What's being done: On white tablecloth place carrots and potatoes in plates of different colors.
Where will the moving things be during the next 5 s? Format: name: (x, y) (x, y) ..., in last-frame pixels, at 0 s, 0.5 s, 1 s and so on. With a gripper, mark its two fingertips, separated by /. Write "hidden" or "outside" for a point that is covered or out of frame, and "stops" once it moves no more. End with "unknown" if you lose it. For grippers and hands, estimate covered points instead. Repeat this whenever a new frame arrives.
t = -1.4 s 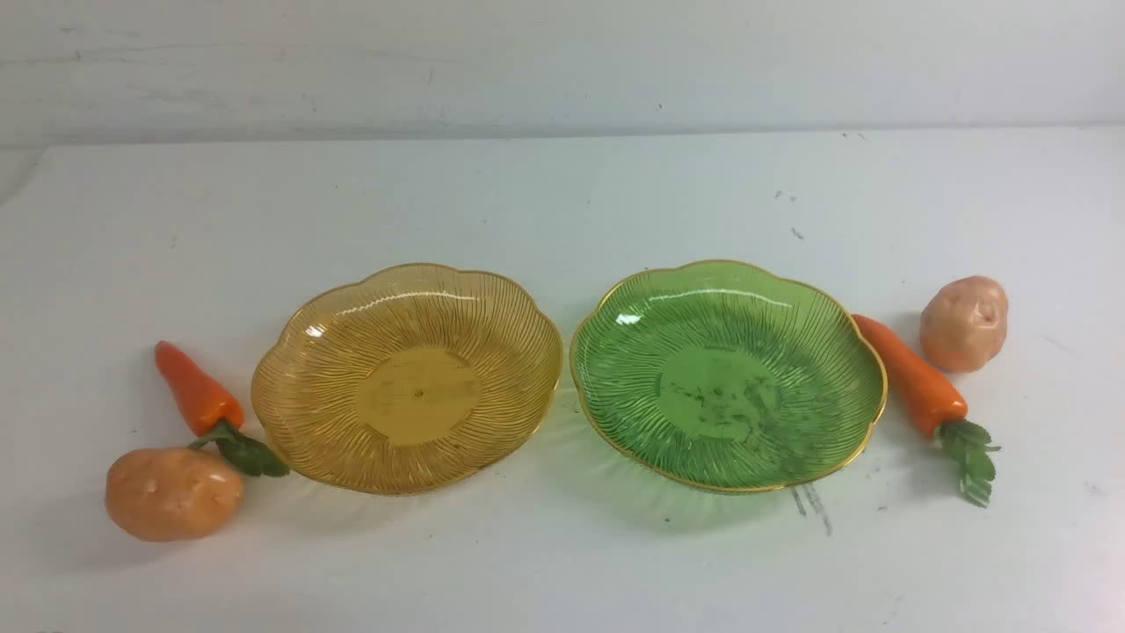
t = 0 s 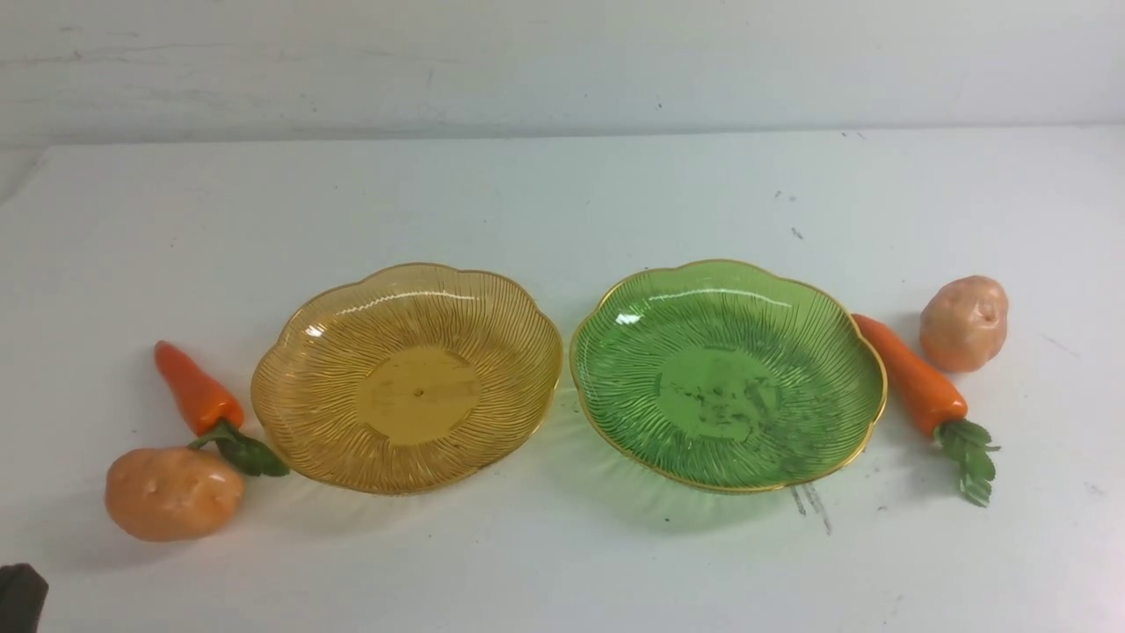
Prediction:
brown potato: (963, 324) (963, 324) (963, 324) (963, 324) (963, 324) (963, 324) (970, 263) (800, 341) (678, 398) (667, 401) (668, 401)
robot's left gripper: (20, 597)/(20, 597) outside outside (57, 452)/(57, 452) (57, 456)/(57, 456) (57, 457)/(57, 457) (56, 457)/(56, 457) (56, 457)/(56, 457) outside (87, 501)/(91, 498) (102, 514)/(177, 437)
robot's right gripper: outside outside outside outside (1034, 281)/(1081, 294) (945, 294)/(1029, 327) (946, 273)/(1007, 297) (751, 336)/(811, 338) (725, 296)/(807, 281) (901, 373)/(940, 362) (883, 418)/(918, 406)

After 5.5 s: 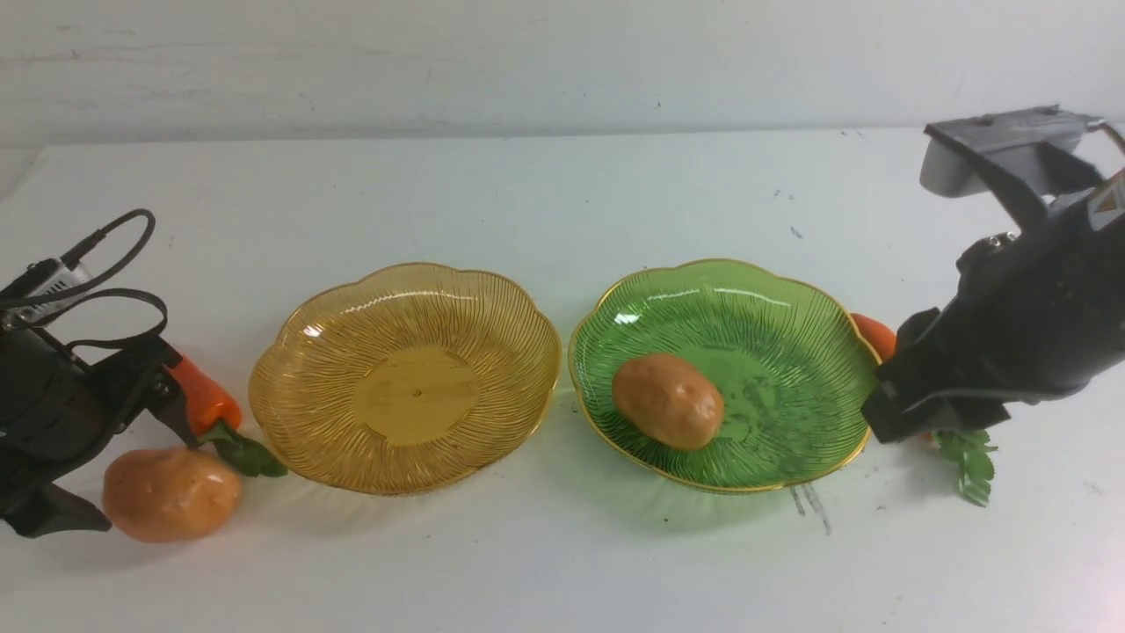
brown potato: (172, 494) (169, 490) (134, 504) (90, 491) (118, 512) (147, 536) (145, 549) (133, 562) (104, 555) (343, 400) (682, 343)
orange carrot with green leaves: (213, 410) (213, 407) (196, 415) (159, 443) (179, 461) (202, 467) stops
robot's left gripper: (100, 488)/(172, 411) (110, 495)/(176, 427) (71, 501)/(128, 465) (31, 448)/(96, 418) (108, 510)/(166, 483) (100, 524)/(179, 490) (85, 556)/(176, 521) (75, 564)/(166, 534) (41, 565)/(110, 548) (248, 382)/(304, 366) (644, 283)/(697, 280)
robot's right gripper: (882, 419)/(917, 405) (881, 420)/(915, 406) (879, 420)/(913, 406) (870, 421)/(903, 408) (849, 423)/(882, 412) (849, 423)/(882, 412) (846, 419)/(880, 408) (842, 416)/(876, 406) (842, 415)/(876, 405) (843, 414)/(876, 402) (936, 380)/(974, 364)

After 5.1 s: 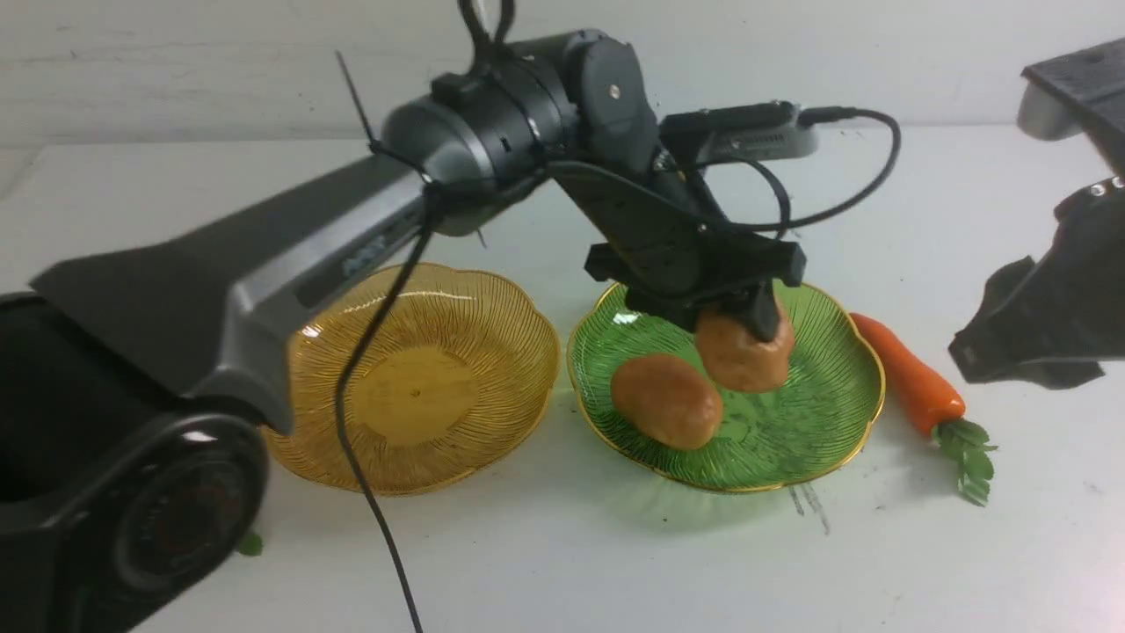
brown potato: (745, 341) (751, 382) (754, 330) (787, 339) (796, 352) (787, 356) (779, 360) (786, 362) stops
orange carrot with green leaves: (199, 464) hidden (199, 464) (199, 464) (190, 450) (167, 414) (144, 378) (346, 401) (381, 403) stops
orange carrot with green leaves: (930, 401) (930, 401) (930, 401) (930, 401) (930, 401) (930, 401) (930, 401) (930, 401) (930, 401) (934, 398) (959, 341)
robot's left gripper: (698, 285)/(751, 284) (723, 327)/(802, 331) (584, 111)/(603, 113) (137, 230)/(138, 229) (82, 398)/(119, 386) (134, 449)/(203, 421) (246, 262)/(276, 255) (347, 308)/(414, 308) (353, 246)/(369, 247) (344, 223)/(345, 223) (335, 223)/(336, 223)
robot's right gripper: (960, 365)/(999, 348) (1002, 342)/(1045, 324) (1004, 346)/(1048, 330) (1005, 348)/(1049, 332) (998, 348)/(1041, 332) (999, 354)/(1041, 337) (990, 338)/(1032, 322) (1119, 320)/outside (980, 385)/(1051, 387) (912, 394)/(983, 390) (925, 402)/(973, 398)

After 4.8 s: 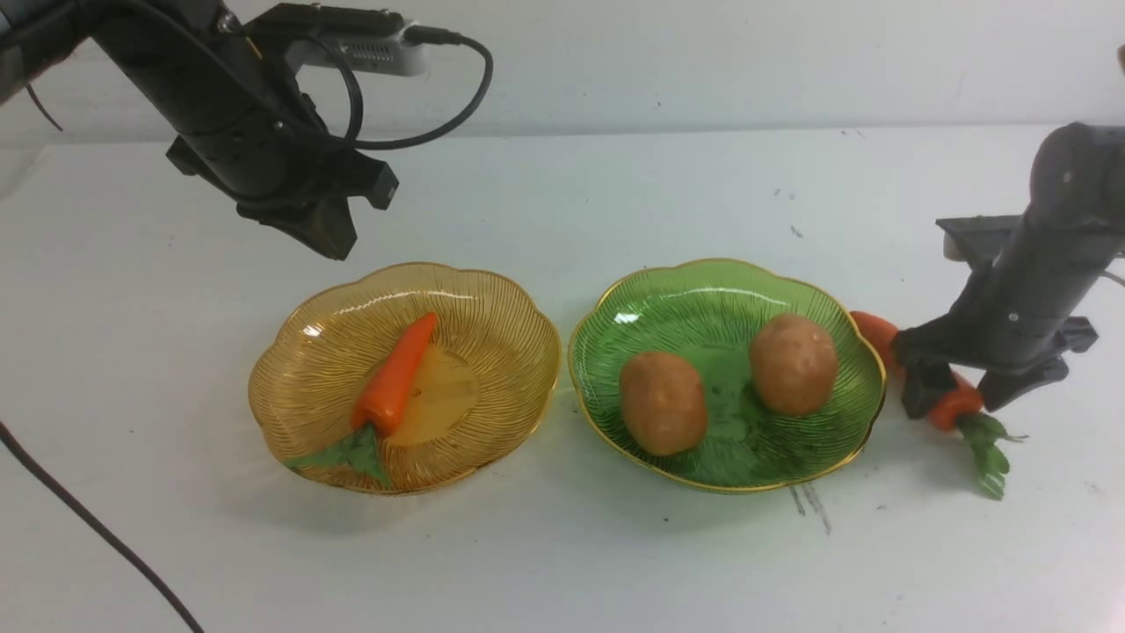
orange carrot with green leaves: (940, 394) (986, 262) (791, 303) (595, 343) (478, 368) stops
robot's left gripper: (337, 223)/(338, 224) (208, 149)/(209, 149) (19, 212)/(20, 212) outside outside outside outside outside outside outside outside
robot's right gripper: (914, 412)/(980, 406) (906, 211)/(959, 215) (437, 297)/(481, 300) (438, 308)/(517, 314) (794, 31)/(797, 31) outside outside outside stops

